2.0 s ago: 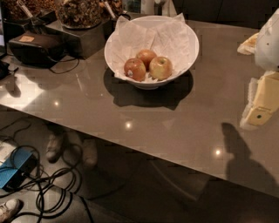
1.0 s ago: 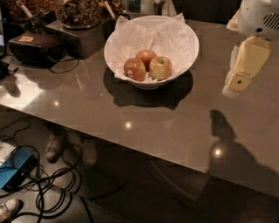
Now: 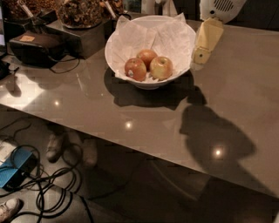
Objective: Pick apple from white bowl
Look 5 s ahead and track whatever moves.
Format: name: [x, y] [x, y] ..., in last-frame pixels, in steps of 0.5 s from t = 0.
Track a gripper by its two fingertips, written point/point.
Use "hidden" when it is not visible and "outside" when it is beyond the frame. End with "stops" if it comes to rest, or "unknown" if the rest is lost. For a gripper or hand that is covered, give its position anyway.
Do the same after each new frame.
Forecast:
robot gripper with yellow fingers: [196, 68]/[203, 17] [192, 64]/[200, 15] [182, 59]/[190, 15] [176, 54]/[182, 16] [174, 48]/[178, 17] [171, 50]/[176, 20] [167, 57]/[174, 25] [166, 60]/[173, 27] [167, 63]/[173, 30] [166, 66]/[172, 33] [163, 70]/[169, 37]

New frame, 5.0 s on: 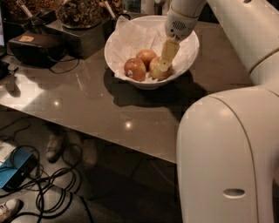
yellow-red apple: [161, 68] [161, 68] [161, 68] [161, 68] [161, 68] [161, 68] [161, 68] [161, 68] [161, 68] [161, 66] [159, 61]
robot gripper with yellow fingers: [163, 70]/[169, 37] [160, 72]/[166, 39] [160, 73]/[165, 40] [160, 73]/[165, 41] [161, 73]/[167, 43] [160, 77]/[166, 47] [159, 79]/[164, 51] [158, 79]/[164, 56] [158, 79]/[164, 57] [158, 77]/[164, 57] [155, 71]/[162, 51]

